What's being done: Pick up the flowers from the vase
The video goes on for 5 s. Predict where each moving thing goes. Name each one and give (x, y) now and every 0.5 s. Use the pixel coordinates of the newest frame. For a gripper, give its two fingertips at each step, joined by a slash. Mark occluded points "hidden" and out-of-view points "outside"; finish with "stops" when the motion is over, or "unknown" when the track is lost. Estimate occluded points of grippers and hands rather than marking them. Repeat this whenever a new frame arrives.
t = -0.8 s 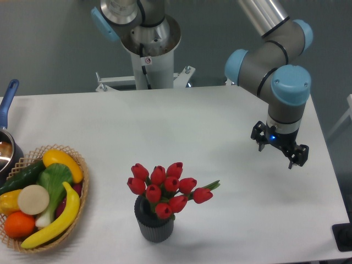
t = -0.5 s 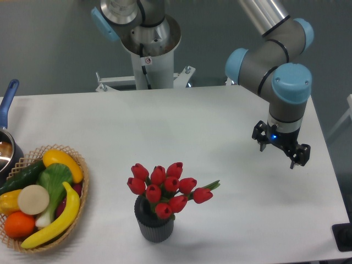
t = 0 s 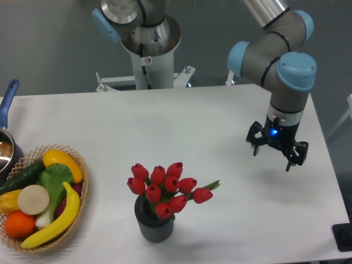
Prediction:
gripper: (285, 169)/(255, 155) (257, 187)/(224, 171) (219, 201)/(189, 179) (198, 206)/(171, 180) (193, 211)/(167, 184) (201, 209)/(175, 183) (215, 197)/(187, 174) (198, 201)/(172, 176) (185, 204)/(160, 178) (178, 211)/(154, 184) (168, 217)/(148, 192)

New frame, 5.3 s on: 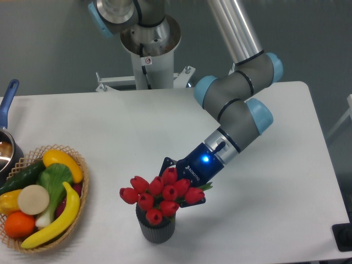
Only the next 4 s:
red tulip bouquet: (162, 199) (166, 199) (168, 194) (168, 183) (176, 170) (193, 161) (217, 148) (249, 146) (282, 156)
gripper: (158, 210)/(153, 203) (162, 206)/(161, 205) (163, 202)/(162, 201) (160, 192)/(159, 191) (168, 183)/(167, 182) (181, 177)/(179, 175) (208, 162)/(206, 161) (246, 166)/(244, 165) (289, 168)/(285, 167)

